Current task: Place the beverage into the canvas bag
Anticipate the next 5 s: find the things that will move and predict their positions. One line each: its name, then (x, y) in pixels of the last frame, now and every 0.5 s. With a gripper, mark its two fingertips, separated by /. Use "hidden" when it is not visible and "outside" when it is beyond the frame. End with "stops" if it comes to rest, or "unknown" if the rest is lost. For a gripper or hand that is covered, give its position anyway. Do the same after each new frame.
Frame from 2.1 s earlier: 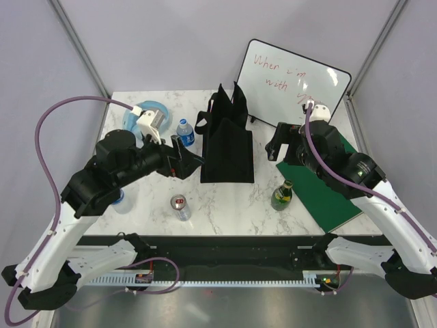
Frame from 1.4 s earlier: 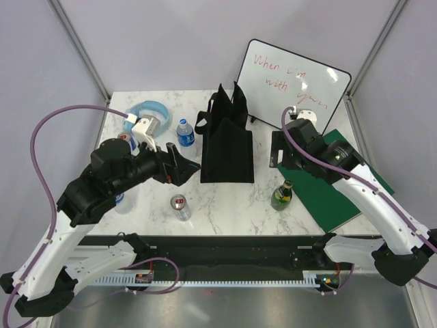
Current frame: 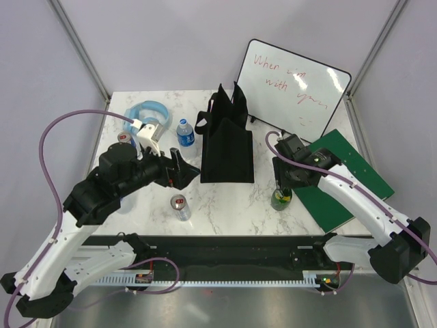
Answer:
green glass bottle: (282, 196) (282, 196) (283, 192) (275, 160) (271, 127) (269, 111) (255, 92) (239, 97) (243, 108) (243, 114) (250, 126)
robot's left gripper: (179, 163)/(200, 170) (182, 161)/(202, 167) (182, 162)/(202, 168) (179, 163)/(200, 166) (189, 130)/(212, 128) (204, 130)/(216, 129) (212, 129)/(213, 129) (206, 129)/(221, 130) (202, 113)/(219, 113) (204, 121)/(218, 122) (211, 121)/(211, 121)
robot's right gripper: (279, 187)/(292, 185) (280, 188)/(291, 187) (285, 189)/(293, 187) (275, 148)/(283, 147) (276, 114)/(285, 113) (275, 100)/(283, 99) (262, 80)/(271, 79) (246, 85)/(254, 84) (249, 101)/(257, 99) (245, 102)/(252, 100) (251, 119)/(259, 116)

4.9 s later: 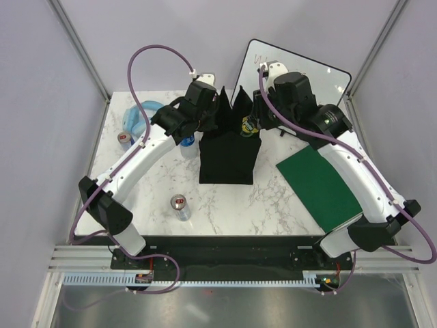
robot's left gripper: (211, 121)/(211, 121) (212, 122)/(212, 122) (214, 123)/(214, 123) (206, 121)/(206, 121) (205, 124)/(205, 124) (205, 124)/(208, 124) (201, 124)/(211, 123) (190, 123)/(208, 120) (137, 116)/(160, 106) (140, 133)/(162, 123) (142, 134)/(163, 124)
robot's right gripper: (251, 117)/(259, 115) (240, 126)/(247, 123) (231, 127)/(238, 124) (237, 142)/(244, 140) (232, 152)/(239, 149) (232, 150)/(240, 147) (227, 116)/(239, 113) (215, 126)/(229, 119) (175, 183)/(190, 170) (168, 207)/(182, 193) (170, 207)/(184, 193)

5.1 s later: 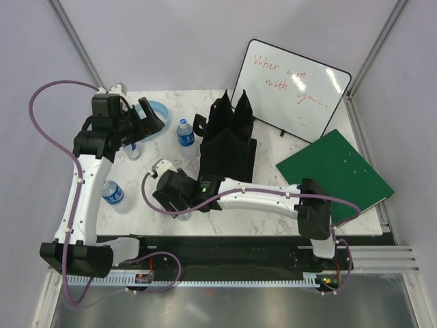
silver drink can: (180, 207) (180, 207) (180, 208) (180, 208) (183, 207) (190, 204) (207, 167) (234, 124) (234, 117) (219, 121) (222, 127)
robot's left gripper: (142, 134)/(163, 124) (142, 133)/(163, 123) (142, 133)/(163, 123) (143, 134)/(164, 124) (146, 135)/(166, 125) (157, 128)/(176, 120) (189, 112)/(210, 112) (198, 117)/(216, 117) (205, 119)/(205, 119) stops
robot's right gripper: (170, 207)/(184, 192) (171, 206)/(185, 191) (172, 206)/(186, 191) (170, 209)/(184, 194) (172, 211)/(184, 198) (180, 208)/(190, 197) (203, 166)/(216, 155) (233, 114)/(250, 106) (233, 105)/(249, 98) (216, 111)/(230, 104) (220, 120)/(234, 113)

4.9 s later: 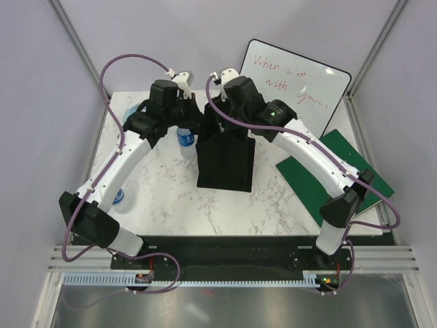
robot's right gripper: (219, 121)/(233, 114) (213, 128)/(226, 121) (209, 134)/(221, 127) (209, 141)/(220, 134) (209, 138)/(220, 130) (210, 144)/(220, 135) (211, 142)/(222, 133) (212, 145)/(223, 138) (212, 146)/(223, 138) (212, 145)/(224, 137) (210, 138)/(224, 129)

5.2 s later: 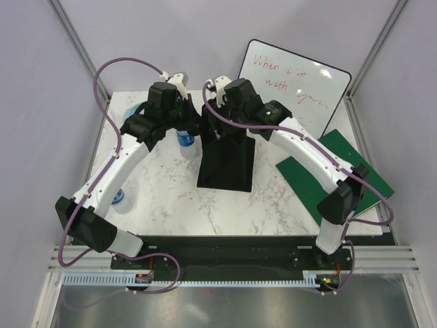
blue-labelled water bottle: (115, 195) (115, 195) (115, 195) (115, 195) (115, 195) (115, 195) (115, 195) (115, 195) (122, 197) (157, 197) (197, 186)
robot's left gripper: (202, 120)/(202, 120) (200, 121)/(203, 120) (172, 120)/(194, 117) (114, 134)/(137, 124) (78, 133)/(100, 126) (69, 144)/(88, 140) (69, 150)/(87, 145) (66, 149)/(84, 143) (69, 148)/(87, 143) (98, 138)/(118, 130) (144, 130)/(163, 125)
robot's right gripper: (211, 132)/(224, 123) (216, 142)/(229, 131) (220, 143)/(232, 132) (207, 134)/(221, 123) (146, 150)/(160, 137) (114, 186)/(124, 171) (101, 194)/(107, 177) (100, 197)/(104, 181) (99, 190)/(102, 182) (147, 192)/(150, 184) (192, 178)/(197, 170)

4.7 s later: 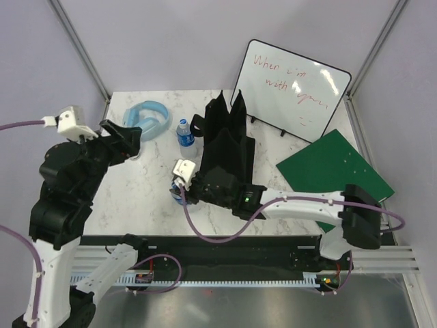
blue-labelled water bottle: (184, 195) (210, 178) (221, 132) (230, 109) (220, 116) (223, 121) (230, 123) (233, 129) (234, 135) (236, 138) hidden
robot's left gripper: (120, 134)/(140, 127) (163, 124)/(181, 120) (187, 121)/(204, 119) (202, 123)/(209, 122) (206, 122)/(206, 122) stops
robot's right gripper: (171, 188)/(175, 180) (198, 163)/(204, 155) (211, 110)/(220, 102) (219, 81)/(228, 74) (205, 85)/(213, 79) (214, 96)/(221, 91) (224, 105)/(230, 100) (225, 114)/(231, 109) (228, 119)/(233, 115) (229, 125)/(235, 120) (227, 112)/(238, 104)

